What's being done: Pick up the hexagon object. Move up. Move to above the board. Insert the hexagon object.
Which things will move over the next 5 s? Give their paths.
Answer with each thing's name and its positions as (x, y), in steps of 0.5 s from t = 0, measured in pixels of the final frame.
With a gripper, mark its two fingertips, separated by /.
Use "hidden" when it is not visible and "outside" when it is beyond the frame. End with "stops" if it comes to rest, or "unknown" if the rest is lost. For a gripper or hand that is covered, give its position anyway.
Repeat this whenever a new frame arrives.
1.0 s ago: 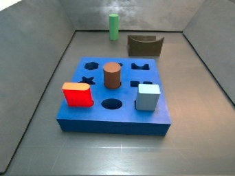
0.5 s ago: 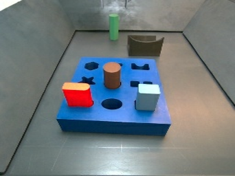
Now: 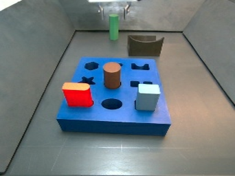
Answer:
green hexagonal peg: (114, 27) (114, 27) (113, 27) (115, 26) (115, 23) (115, 15) (115, 5) (115, 0) hidden hidden hidden
gripper: (124, 19)/(105, 20) (123, 24)/(105, 25) (117, 27)/(109, 27) (119, 25)/(111, 25) (119, 24)/(111, 24) (120, 13)/(112, 13) (119, 0)/(111, 2) outside outside outside outside

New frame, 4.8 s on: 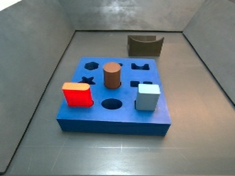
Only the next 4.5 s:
green hexagonal peg: hidden hidden hidden hidden hidden hidden (92, 43) (91, 48) (86, 53) (84, 61)
brown cylinder: (112, 75) (112, 75) (112, 75) (112, 75) (112, 75) (112, 75) (112, 75) (112, 75) (109, 74) (107, 75)
light blue square block: (148, 97) (148, 97) (148, 97) (148, 97) (148, 97) (148, 97) (148, 97) (148, 97) (144, 94) (143, 94)
gripper: outside outside outside outside outside (100, 27)/(85, 27) (100, 45)/(86, 45) (100, 50)/(87, 49) (93, 55)/(80, 54) (93, 63)/(80, 63)

